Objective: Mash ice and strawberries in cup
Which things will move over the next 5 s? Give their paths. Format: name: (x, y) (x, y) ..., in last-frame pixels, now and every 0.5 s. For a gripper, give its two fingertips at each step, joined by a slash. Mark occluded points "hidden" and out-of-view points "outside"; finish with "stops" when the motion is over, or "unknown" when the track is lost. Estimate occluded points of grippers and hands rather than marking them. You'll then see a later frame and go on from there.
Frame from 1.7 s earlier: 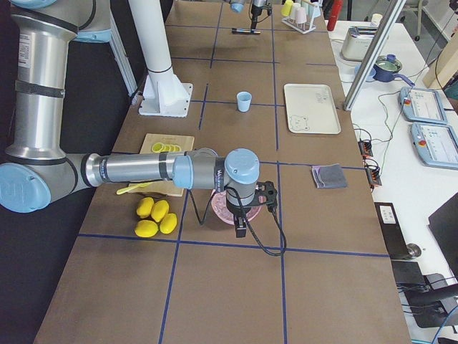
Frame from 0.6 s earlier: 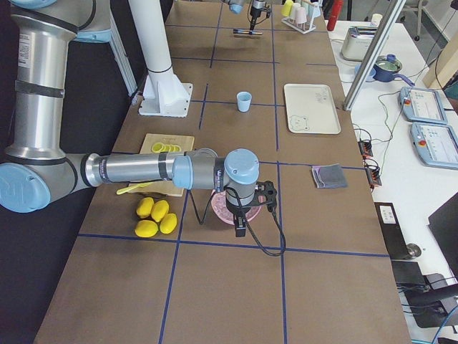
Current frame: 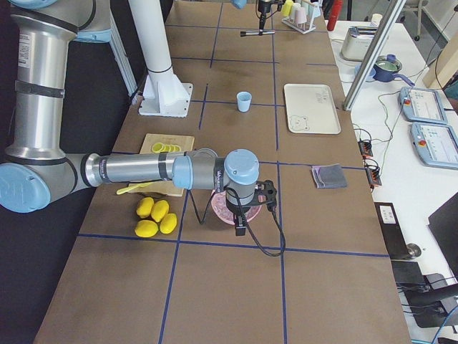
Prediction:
metal muddler with black tip: (258, 33) (256, 49) (254, 65) (254, 68) (253, 72) (249, 76) (245, 79) (245, 83) stops
robot's left gripper: (262, 34)/(261, 36) (251, 57)/(249, 59) (260, 64)/(257, 65) (264, 66)/(261, 68) (260, 70)/(256, 72) (251, 74)/(247, 76) (250, 77)/(246, 79) (250, 80)/(246, 82) stops

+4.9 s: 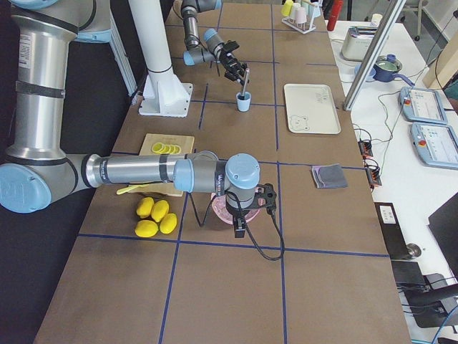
metal muddler with black tip: (245, 85) (248, 76) (251, 67) (256, 57) (263, 46) (265, 36) (254, 28) (252, 28) stops
robot's left gripper: (248, 83)/(244, 85) (248, 76)/(243, 78) (254, 63)/(250, 66) (263, 61)/(260, 63) (272, 50)/(271, 52) (268, 33)/(268, 35) (258, 29)/(258, 31) (255, 30)/(254, 32) stops

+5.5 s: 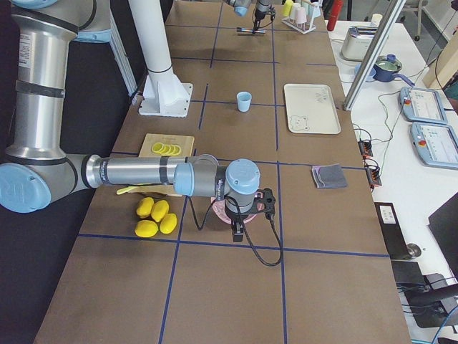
robot's left gripper: (255, 31)/(254, 34) (256, 28)/(255, 35) (263, 17)/(261, 24) outside/(263, 3) outside outside outside outside outside stops
robot's right gripper: (234, 211)/(236, 236) (234, 211)/(236, 236) (236, 209)/(239, 234) (238, 212)/(241, 236) (242, 216)/(244, 241) (246, 216)/(248, 241) (243, 223)/(245, 248) (246, 222)/(247, 248) (249, 218)/(252, 243) stops

